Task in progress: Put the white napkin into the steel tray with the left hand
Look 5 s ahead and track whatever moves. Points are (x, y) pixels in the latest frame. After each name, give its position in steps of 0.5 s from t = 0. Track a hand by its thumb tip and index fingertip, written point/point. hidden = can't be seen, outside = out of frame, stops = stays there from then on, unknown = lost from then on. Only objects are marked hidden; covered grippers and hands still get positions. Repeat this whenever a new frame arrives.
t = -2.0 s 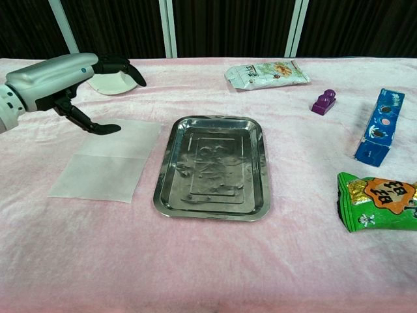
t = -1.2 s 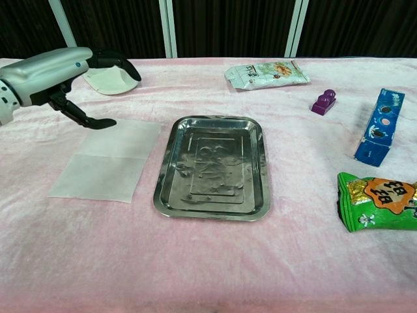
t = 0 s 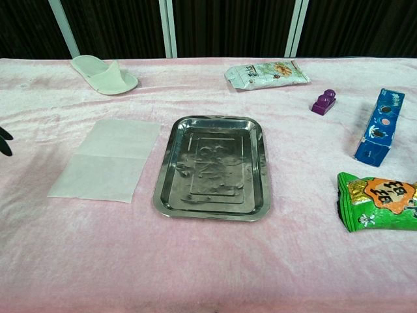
white napkin: (107, 160) (107, 160) (107, 160) (107, 160) (108, 159) (108, 157) (105, 158) (104, 156) (111, 151) (121, 134) (136, 125)
left robot hand: (0, 190)/(11, 155) (49, 186)/(66, 153) (65, 199)/(84, 167) (66, 203)/(84, 171) (62, 197)/(78, 170) (57, 188)/(69, 171) (49, 185)/(53, 178) (48, 181)/(48, 179) (57, 176)/(57, 174) (71, 143)/(71, 140) (104, 134)/(104, 132)

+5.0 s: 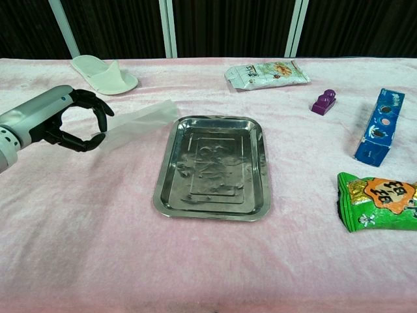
white napkin: (136, 125) (163, 129) (171, 131) (185, 139) (204, 169) (215, 169) (209, 168) (223, 165) (234, 157) (238, 159) (238, 168)
left robot hand: (104, 134)/(104, 132) (130, 147)/(130, 144) (136, 158)/(136, 155) (136, 158)/(137, 156) (141, 159)/(143, 157) (152, 161)/(153, 159) (148, 164)/(148, 162) (166, 167)/(167, 165) (183, 172)/(184, 169) (193, 181)/(195, 170) (201, 198)/(207, 166)

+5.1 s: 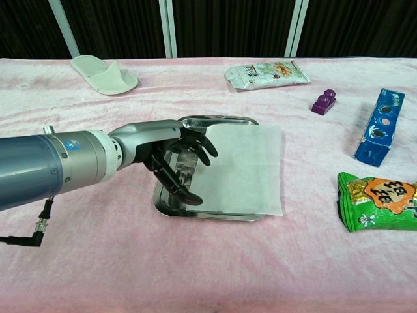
white napkin: (238, 170) (238, 169) (238, 169) (238, 170) (237, 170) (233, 168) (227, 166) (222, 169) stops
left robot hand: (202, 202)/(209, 165) (195, 162)/(217, 123) (215, 174)/(239, 143) (227, 184)/(250, 155) (227, 187)/(248, 163) (221, 182)/(241, 162) (212, 179)/(231, 160) (207, 182)/(227, 164) (203, 181)/(227, 160) (204, 178)/(230, 159) (207, 178)/(231, 164)

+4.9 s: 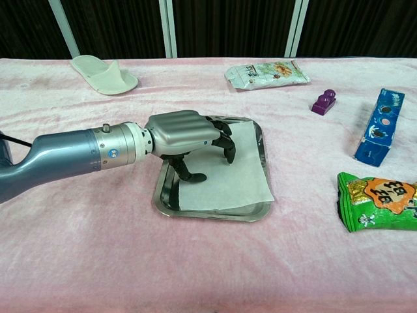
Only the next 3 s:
left robot hand: (207, 177)/(231, 163) (207, 183)/(235, 169) (202, 179)/(230, 165) (201, 178)/(227, 167) (199, 176)/(223, 166) (198, 176)/(224, 166) (193, 153)/(225, 131)

